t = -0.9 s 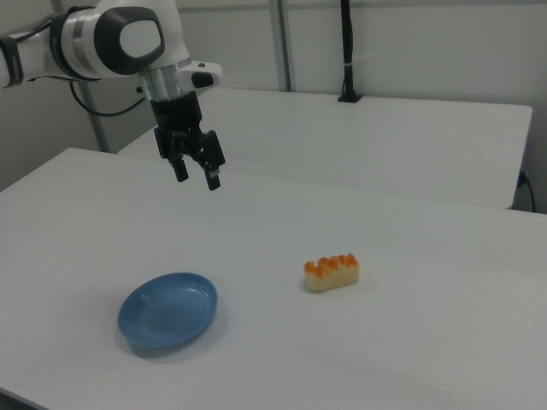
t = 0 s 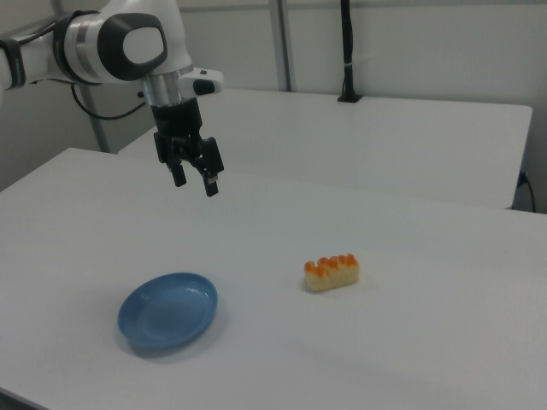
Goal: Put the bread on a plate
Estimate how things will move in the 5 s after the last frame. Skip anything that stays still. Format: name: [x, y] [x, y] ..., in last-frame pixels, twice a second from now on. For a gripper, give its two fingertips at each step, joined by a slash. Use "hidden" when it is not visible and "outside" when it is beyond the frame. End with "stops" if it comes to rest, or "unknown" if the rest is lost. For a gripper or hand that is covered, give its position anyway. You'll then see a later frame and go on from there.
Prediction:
bread with orange top: [332, 272] [332, 272] [332, 272] [332, 272] [332, 273] [333, 274] [287, 266] [235, 256] [184, 248] [172, 275] [161, 301]
gripper: [211, 194]/[182, 186] [212, 195]/[182, 186] [258, 204]/[231, 192] [319, 239]/[299, 220] [341, 271]/[326, 247] [341, 283]/[329, 265] [327, 258]/[324, 254] [255, 217]/[249, 213] [191, 250]/[182, 247] [178, 285]/[167, 282] [188, 282]/[157, 273]

